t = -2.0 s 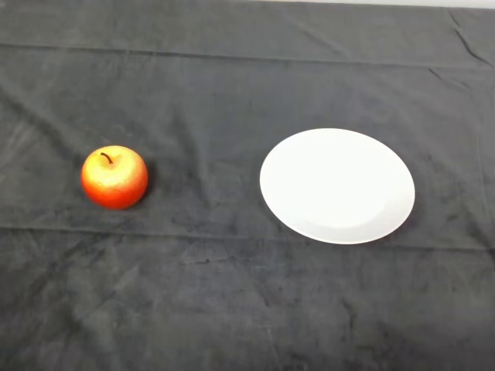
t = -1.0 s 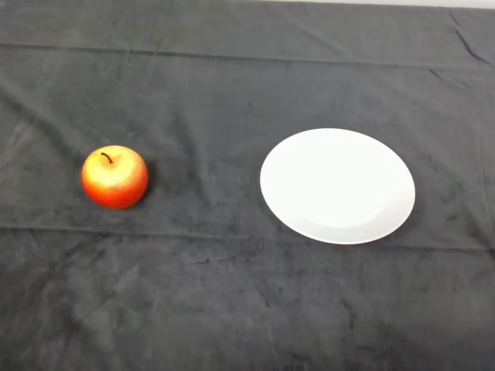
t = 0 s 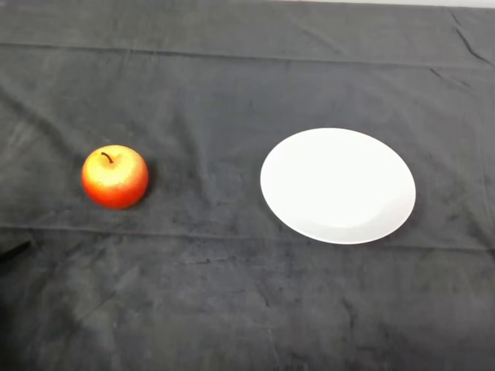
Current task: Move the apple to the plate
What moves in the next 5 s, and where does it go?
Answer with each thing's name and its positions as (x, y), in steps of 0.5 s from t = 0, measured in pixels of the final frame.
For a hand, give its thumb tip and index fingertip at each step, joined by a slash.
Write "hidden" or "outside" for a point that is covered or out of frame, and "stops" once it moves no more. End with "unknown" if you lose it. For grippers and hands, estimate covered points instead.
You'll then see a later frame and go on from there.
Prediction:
red and yellow apple: (114, 177) (114, 177) (114, 177) (114, 177) (114, 177) (137, 179) (150, 162) (176, 141) (243, 117) (285, 146) (326, 165)
black robot hand: (30, 243)/(0, 193) (73, 238)/(0, 174) (130, 220)/(2, 142) (171, 214)/(51, 95) (180, 214)/(78, 100) (174, 196)/(154, 143) (188, 183)/(169, 128) (209, 166)/(197, 104) (278, 144)/(271, 80) (317, 176)/(316, 114) (355, 200)/(361, 138)

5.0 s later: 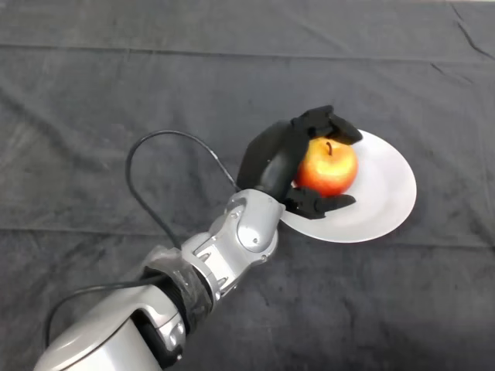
red and yellow apple: (326, 165) (336, 180) (331, 182) (323, 183) stops
black robot hand: (355, 200)/(361, 138) (363, 216)/(374, 156) (365, 231)/(361, 91) (347, 228)/(333, 66) (293, 190)/(258, 19) (207, 196)/(141, 20) (134, 207)/(19, 36) (70, 216)/(0, 77) outside outside outside

